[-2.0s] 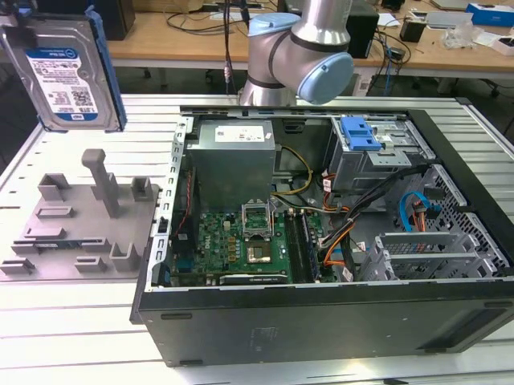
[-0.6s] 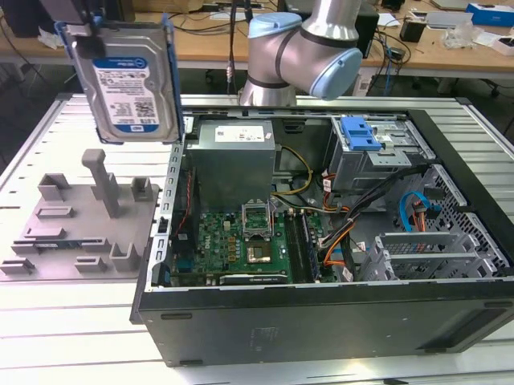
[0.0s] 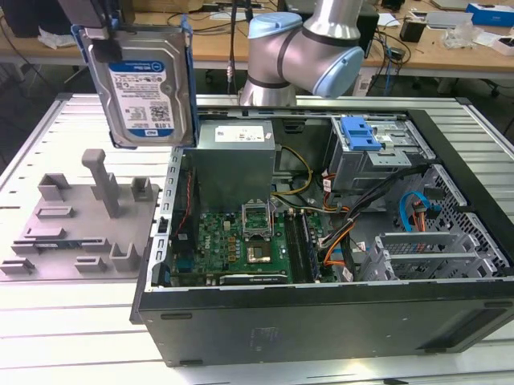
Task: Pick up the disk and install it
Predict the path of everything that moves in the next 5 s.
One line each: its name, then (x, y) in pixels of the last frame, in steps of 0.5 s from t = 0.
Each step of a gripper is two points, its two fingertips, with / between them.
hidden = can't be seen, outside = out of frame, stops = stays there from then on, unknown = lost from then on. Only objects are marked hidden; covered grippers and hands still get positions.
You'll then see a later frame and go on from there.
hard disk in blue caddy: (140, 87) (151, 91) (167, 98) (186, 104) (205, 111) (232, 118) (269, 128) (302, 134) (323, 137) stops
gripper: (118, 55)/(112, 66) (127, 59)/(122, 71) (141, 65)/(136, 77) (162, 73)/(158, 86) (181, 78)/(179, 92) (207, 84)/(206, 98) (240, 91)/(241, 106) (271, 98)/(274, 114) (297, 102)/(302, 119) stops

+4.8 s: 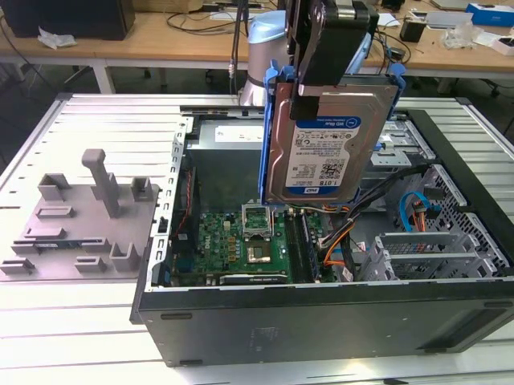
hard disk in blue caddy: (325, 137) (325, 138) (326, 138) (328, 139) (330, 140) (332, 141) (341, 143) (360, 148) (379, 152) (398, 157) (418, 161)
gripper: (298, 102)/(303, 119) (299, 102)/(304, 119) (298, 102)/(303, 119) (298, 102)/(303, 119) (298, 103)/(303, 120) (300, 103)/(304, 121) (310, 106)/(315, 124) (322, 111)/(328, 129) (345, 116)/(353, 136) (367, 121)/(376, 141) (393, 124)/(403, 144)

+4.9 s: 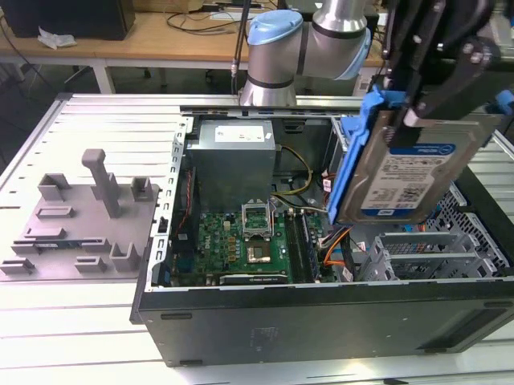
hard disk in blue caddy: (413, 160) (437, 163) (458, 165) (465, 165) (471, 166) (477, 167) (483, 168) (485, 169) (485, 170) stops
gripper: (387, 123)/(398, 143) (422, 126)/(435, 146) (443, 127)/(457, 147) (461, 128)/(475, 148) (464, 129)/(479, 148) (464, 129)/(479, 149) (463, 130)/(478, 150) (463, 131)/(478, 151) (465, 132)/(480, 152) (464, 135)/(479, 155) (464, 138)/(479, 158)

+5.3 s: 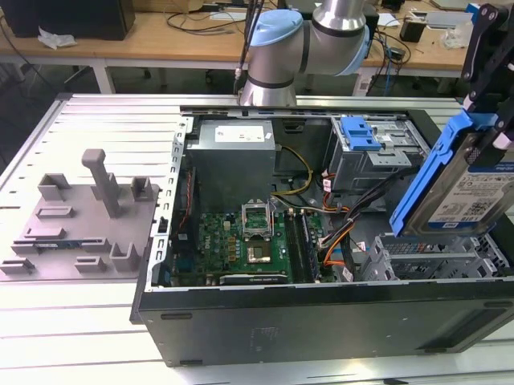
hard disk in blue caddy: (483, 176) (482, 178) (480, 180) (478, 181) (476, 183) (474, 184) (471, 185) (471, 187) (471, 188) stops
gripper: (463, 139)/(478, 159) (462, 142)/(477, 162) (461, 145)/(476, 164) (460, 147)/(475, 166) (457, 147)/(471, 167) (455, 148)/(469, 168) (454, 150)/(468, 170) (454, 151)/(469, 171) (454, 152)/(468, 172) stops

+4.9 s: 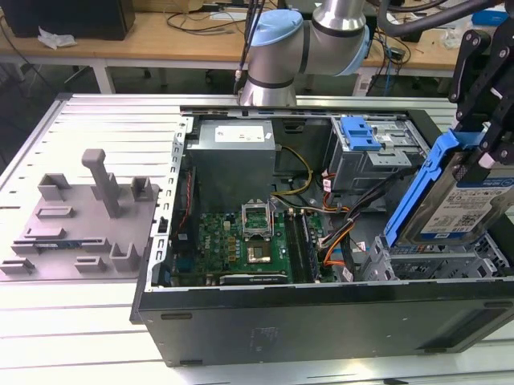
hard disk in blue caddy: (470, 190) (469, 192) (467, 195) (465, 198) (463, 202) (461, 205) (458, 209) (456, 213) (454, 216) (453, 218) (450, 222)
gripper: (452, 156)/(466, 175) (452, 157)/(466, 177) (450, 160)/(464, 180) (448, 163)/(462, 183) (446, 167)/(459, 187) (444, 171)/(457, 191) (442, 175)/(455, 195) (442, 179)/(454, 199) (441, 184)/(454, 204) stops

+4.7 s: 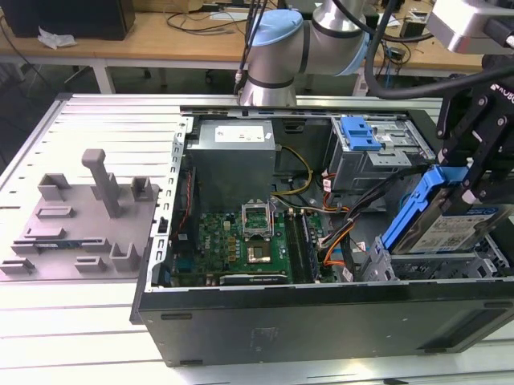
hard disk in blue caddy: (452, 219) (448, 224) (444, 229) (434, 241) (418, 263) (414, 270) stops
gripper: (440, 186)/(453, 206) (440, 187)/(452, 208) (440, 189)/(452, 209) (438, 187)/(453, 213) (438, 187)/(454, 213) (436, 181)/(458, 217) (436, 181)/(457, 217) (436, 181)/(457, 217) (435, 181)/(457, 217) (440, 167)/(461, 199) (448, 158)/(468, 188)

